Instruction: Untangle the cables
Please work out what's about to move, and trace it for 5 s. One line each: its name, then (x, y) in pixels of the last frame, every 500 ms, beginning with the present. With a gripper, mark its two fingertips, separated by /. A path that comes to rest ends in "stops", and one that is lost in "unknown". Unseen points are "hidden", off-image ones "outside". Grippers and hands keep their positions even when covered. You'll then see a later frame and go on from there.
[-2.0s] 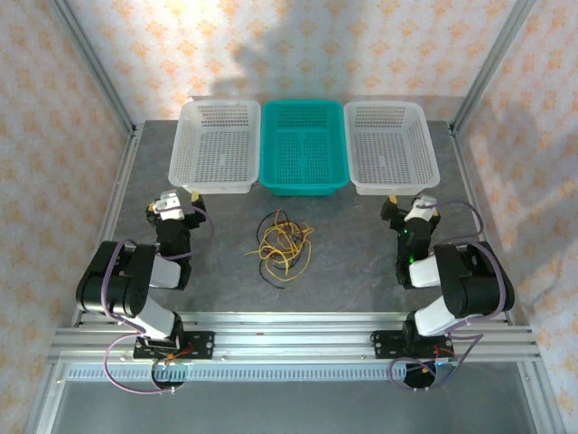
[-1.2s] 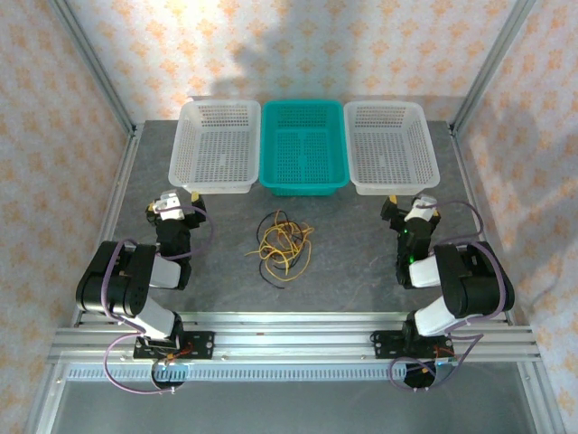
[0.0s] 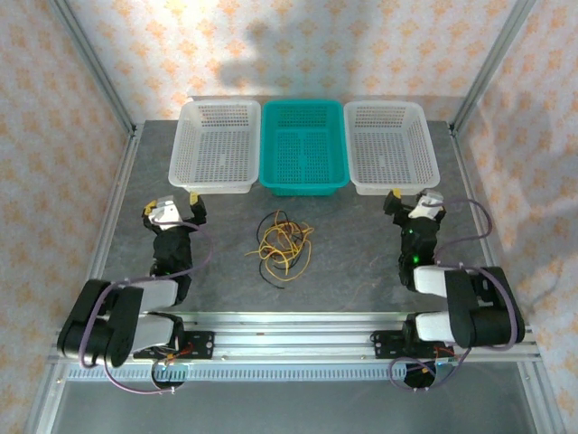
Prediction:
robot's left gripper: (157, 202)/(191, 193) (146, 197)/(177, 182) (146, 202)/(175, 182) (209, 220)/(237, 209) (246, 235)/(275, 231) (250, 236)/(278, 231) (250, 238)/(279, 234) (249, 241)/(278, 237) (237, 245)/(264, 240) stops
robot's right gripper: (399, 190)/(430, 200) (400, 182)/(430, 192) (402, 170)/(425, 189) (353, 200)/(377, 214) (314, 230)/(330, 237) (302, 239)/(311, 242) (297, 238)/(306, 241) (300, 238)/(313, 242) (318, 239)/(328, 243) (312, 223)/(325, 223) (298, 237)/(307, 233)

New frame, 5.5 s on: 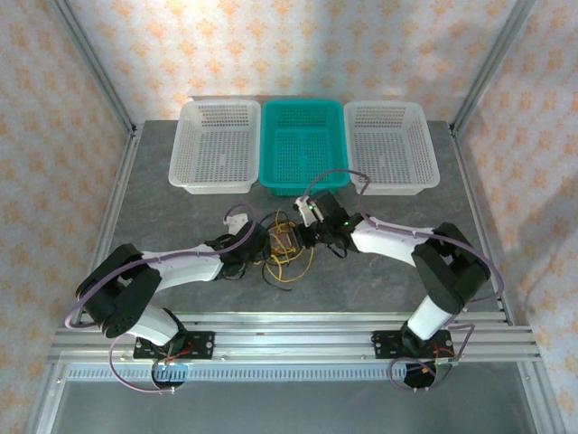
short black cable: (280, 232) (280, 232) (280, 232) (280, 232) (280, 232) (279, 232) (285, 227) (295, 214) (315, 192) (334, 163) (342, 147)
short yellow cable: (292, 263) (292, 263) (292, 263) (292, 263) (292, 263) (292, 263) (292, 262) (295, 260) (319, 258) (332, 261) (333, 265)
coiled yellow cable: (285, 237) (286, 236) (287, 235) (287, 235) (286, 236) (284, 236) (286, 225) (296, 212) (308, 217) (312, 222) (314, 223)
long black cable: (281, 257) (281, 257) (281, 257) (281, 257) (281, 257) (281, 257) (284, 253) (289, 245) (299, 241) (305, 240) (311, 241)
thin orange cable: (285, 241) (285, 241) (285, 241) (285, 241) (285, 241) (284, 241) (286, 236) (295, 229) (304, 228) (308, 229) (309, 231)
robot's right gripper: (292, 237)/(300, 233) (296, 227)/(298, 226) (310, 205)/(310, 205) (297, 220)/(306, 216) (296, 236)/(304, 231) (290, 234)/(298, 228) (296, 221)/(296, 221) (311, 205)/(311, 205) (336, 182)/(336, 182) (353, 160)/(353, 160) (368, 136)/(368, 136)

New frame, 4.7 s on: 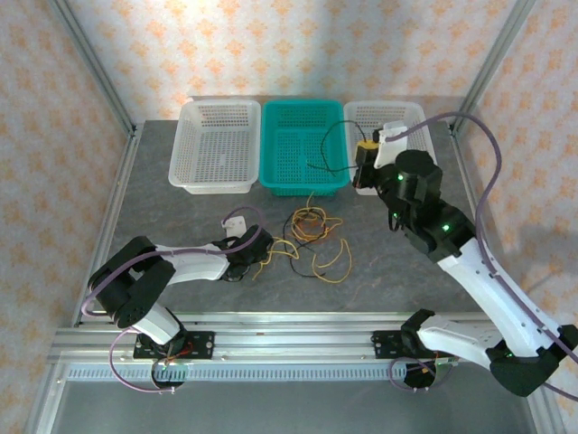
short black cable: (340, 150) (343, 146) (353, 152) (382, 147) (379, 142) (375, 151) (375, 156) stops
robot's left gripper: (228, 249)/(255, 243) (226, 247)/(255, 241) (238, 199)/(271, 196) (274, 168)/(305, 164) (318, 143)/(346, 139) (328, 138)/(356, 133) (321, 154)/(350, 152) (295, 170)/(325, 170) (279, 211)/(309, 213) (283, 237)/(313, 241) (283, 240)/(313, 243)
robot's right gripper: (362, 144)/(362, 144) (366, 139)/(366, 139) (373, 144)/(373, 144) (407, 139)/(407, 139) (401, 132)/(401, 132) (387, 132)/(390, 134) (391, 133)/(402, 141) (370, 161)/(383, 168) (345, 219)/(357, 224) (339, 243)/(351, 250) (336, 246)/(343, 251)

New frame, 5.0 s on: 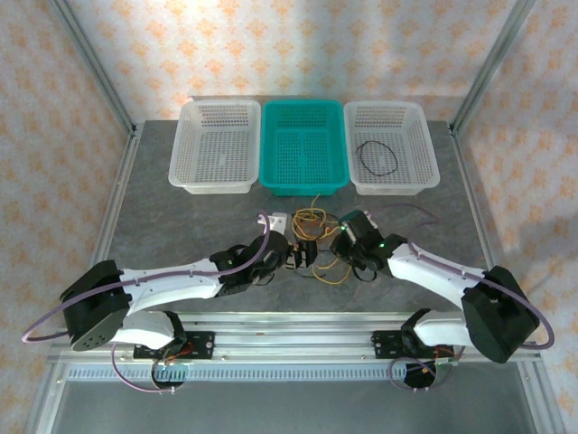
short yellow cable: (332, 266) (332, 266) (342, 252) (357, 225) (348, 193) (324, 164) (307, 147) (293, 149) (292, 153) stops
robot's left gripper: (283, 240)/(313, 243) (283, 242)/(313, 246) (296, 234)/(325, 235) (302, 214)/(332, 215) (274, 180)/(306, 177) (256, 160)/(287, 155) (251, 144)/(281, 139) (247, 141)/(274, 133) (249, 153)/(276, 145) (245, 177)/(273, 173) (243, 210)/(270, 207)
robot's right gripper: (336, 246)/(343, 251) (342, 252)/(342, 252) (356, 238)/(356, 238) (373, 207)/(373, 207) (369, 171)/(369, 171) (333, 143)/(333, 143) (315, 125)/(315, 125) (300, 131)/(300, 131) (296, 134)/(302, 136) (302, 139)/(308, 141) (289, 171)/(296, 171)

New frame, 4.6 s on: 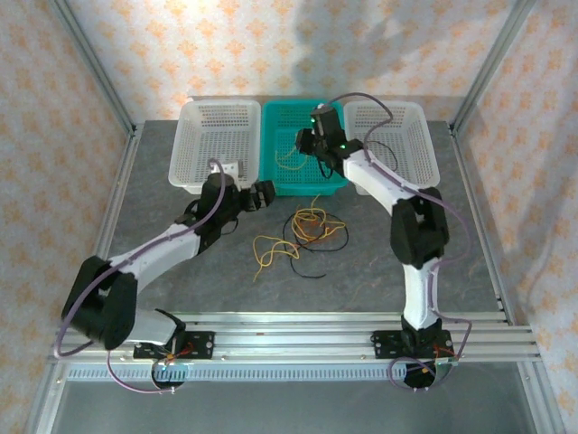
looped yellow cable: (274, 252) (274, 252) (274, 252) (274, 252) (274, 252) (273, 251) (271, 242) (270, 218) (271, 191) (289, 146) (298, 129)
robot's left gripper: (242, 187)/(270, 184) (245, 214)/(271, 212) (252, 243)/(277, 239) (258, 252)/(280, 246) (253, 249)/(273, 241) (253, 247)/(272, 238) (241, 235)/(260, 225) (232, 218)/(253, 209) (224, 196)/(248, 188) (237, 175)/(263, 168) (252, 153)/(279, 148)
robot's right gripper: (301, 139)/(308, 141) (289, 182)/(297, 181) (297, 222)/(310, 219) (292, 242)/(304, 238) (291, 251)/(302, 248) (290, 251)/(296, 250) (291, 247)/(291, 247) (287, 233)/(287, 233) (288, 205)/(288, 205) (305, 161)/(305, 161) (313, 142)/(313, 142)

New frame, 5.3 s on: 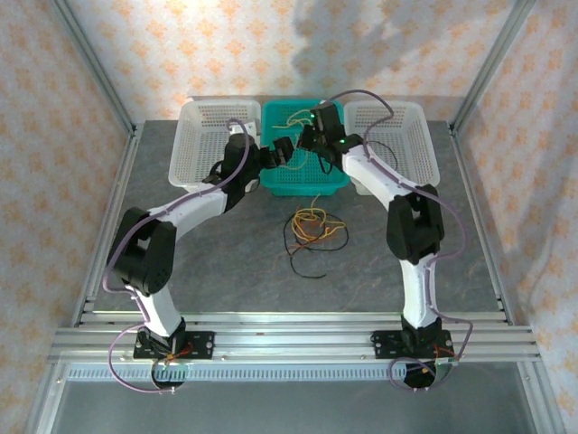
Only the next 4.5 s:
looped yellow cable: (298, 122) (298, 125) (299, 141) stops
robot's left gripper: (260, 146)/(286, 140) (263, 143)/(288, 136) (261, 144)/(287, 136) (256, 153)/(283, 147) (262, 191)/(291, 189) (273, 227)/(300, 224) stops
robot's right gripper: (308, 137)/(308, 137) (306, 137)/(306, 137) (301, 135)/(307, 138) (306, 135)/(315, 137) (328, 170)/(336, 172) (332, 208)/(340, 210) (321, 214)/(331, 218) (321, 214)/(331, 218) (321, 211)/(327, 213) (324, 213)/(324, 214)

